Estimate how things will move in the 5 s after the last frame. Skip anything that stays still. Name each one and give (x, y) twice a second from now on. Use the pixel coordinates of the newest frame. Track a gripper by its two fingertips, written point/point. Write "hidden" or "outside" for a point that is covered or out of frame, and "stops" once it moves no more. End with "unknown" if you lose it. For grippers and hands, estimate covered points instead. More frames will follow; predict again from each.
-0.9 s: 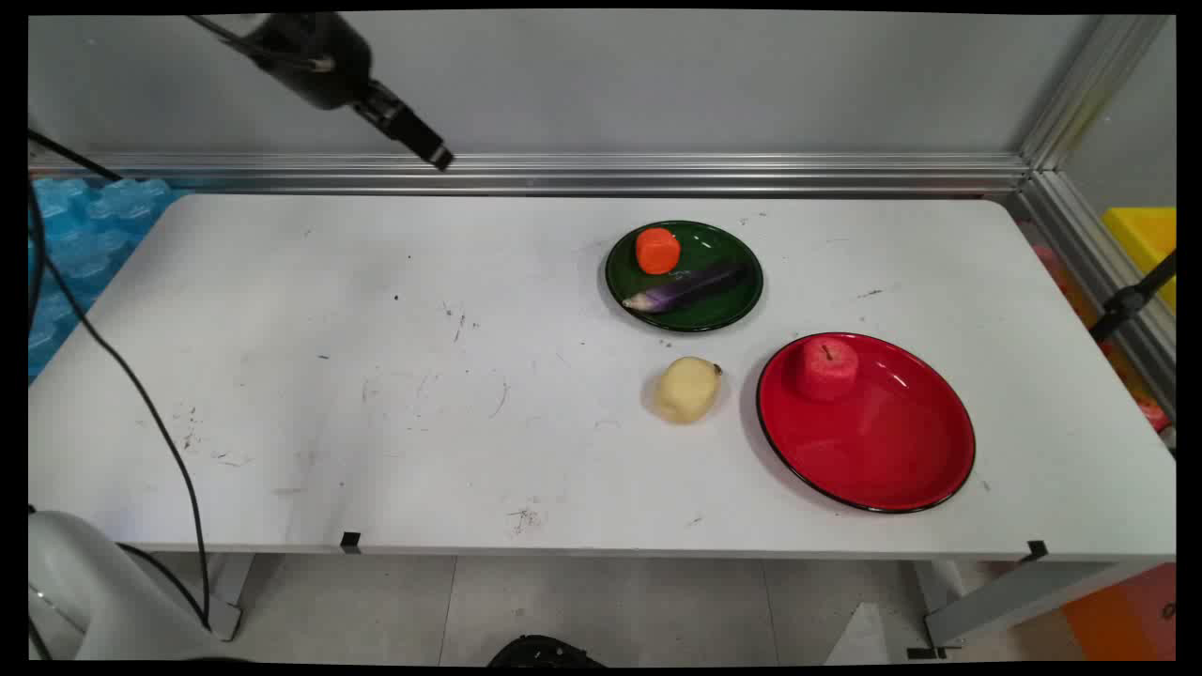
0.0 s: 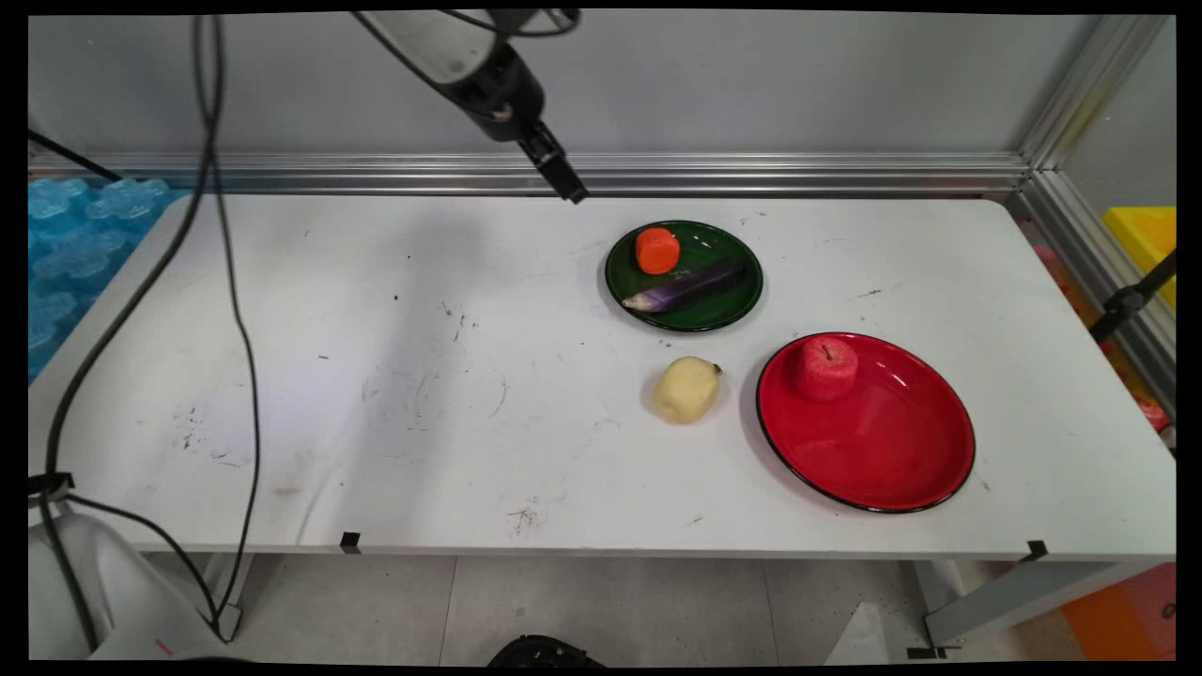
orange fruit: (657, 252) (657, 252) (657, 252) (658, 252) (662, 255) (657, 239) (643, 230) (622, 270) (601, 309) (595, 343) (604, 368)
robot gripper: (577, 201)/(582, 190) (620, 227)/(623, 215) (646, 250)/(647, 234) (660, 265)/(658, 243) (664, 265)/(662, 246) (657, 251)/(657, 230) (643, 244)/(645, 223) (621, 285)/(626, 259) (599, 325)/(606, 296) (594, 360)/(601, 330) (599, 384)/(608, 352)

